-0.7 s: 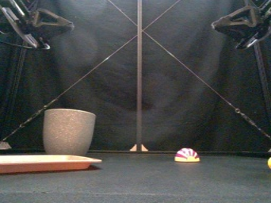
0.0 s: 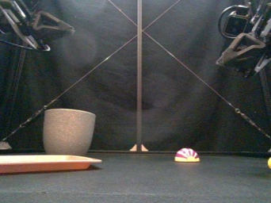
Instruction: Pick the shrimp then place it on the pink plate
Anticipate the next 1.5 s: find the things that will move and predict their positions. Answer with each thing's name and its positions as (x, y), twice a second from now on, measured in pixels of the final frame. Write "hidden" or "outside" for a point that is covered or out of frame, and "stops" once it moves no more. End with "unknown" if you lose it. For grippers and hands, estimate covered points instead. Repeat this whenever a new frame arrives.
robot's right gripper: (232, 53) (241, 68) outside outside

